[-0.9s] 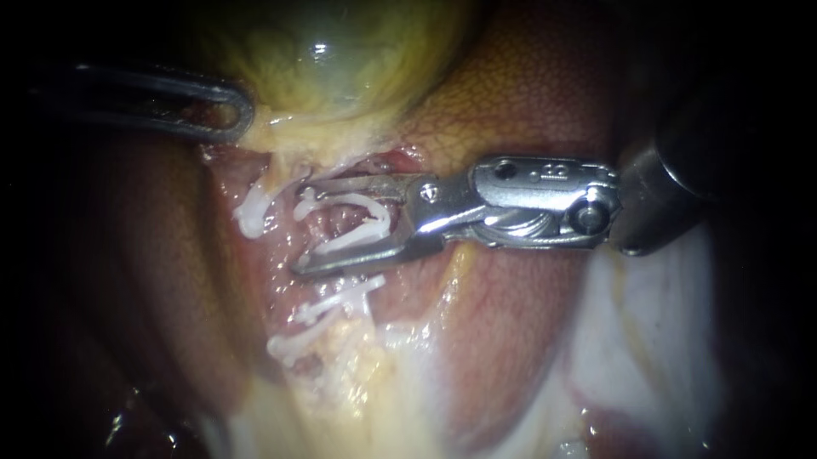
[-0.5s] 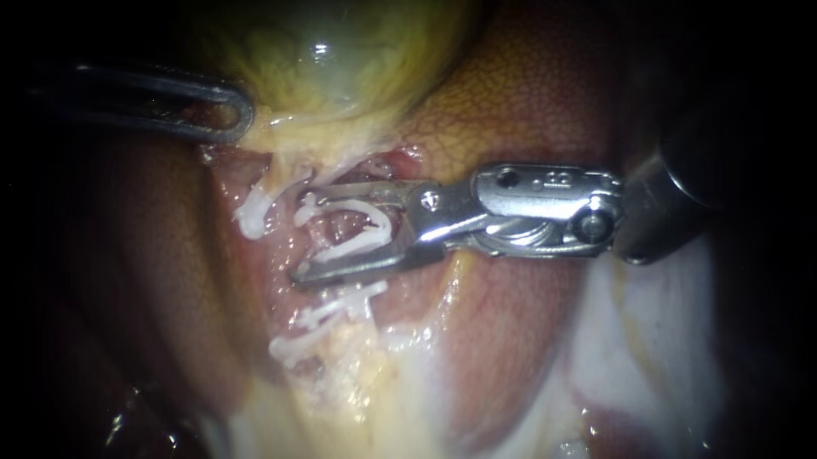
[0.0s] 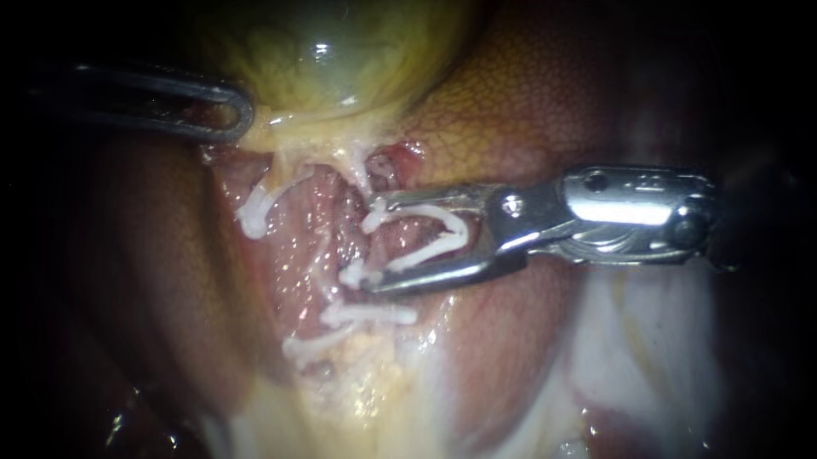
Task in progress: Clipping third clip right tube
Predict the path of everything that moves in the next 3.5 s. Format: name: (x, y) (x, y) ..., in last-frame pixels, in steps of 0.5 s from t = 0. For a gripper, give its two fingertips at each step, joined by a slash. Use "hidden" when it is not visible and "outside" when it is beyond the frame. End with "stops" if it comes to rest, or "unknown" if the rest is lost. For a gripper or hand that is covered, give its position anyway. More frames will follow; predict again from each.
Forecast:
white surgical clip: (412, 241) (453, 221) (408, 204) (390, 203) (372, 202) (357, 189) (355, 181) (354, 176)
closed white surgical clip: (380, 275) (380, 275) (380, 275) (380, 269) (379, 262) (384, 251) stops
closed white surgical clip: (369, 315) (369, 315) (369, 315) (367, 308) (365, 301) (366, 293) stops
right gripper: (374, 201)/(363, 286) (410, 181)/(401, 263) (374, 167)/(361, 237) (346, 169)/(342, 234) (317, 171)/(322, 230) (301, 163)/(308, 212) (297, 166)/(299, 196) (295, 167)/(294, 186)

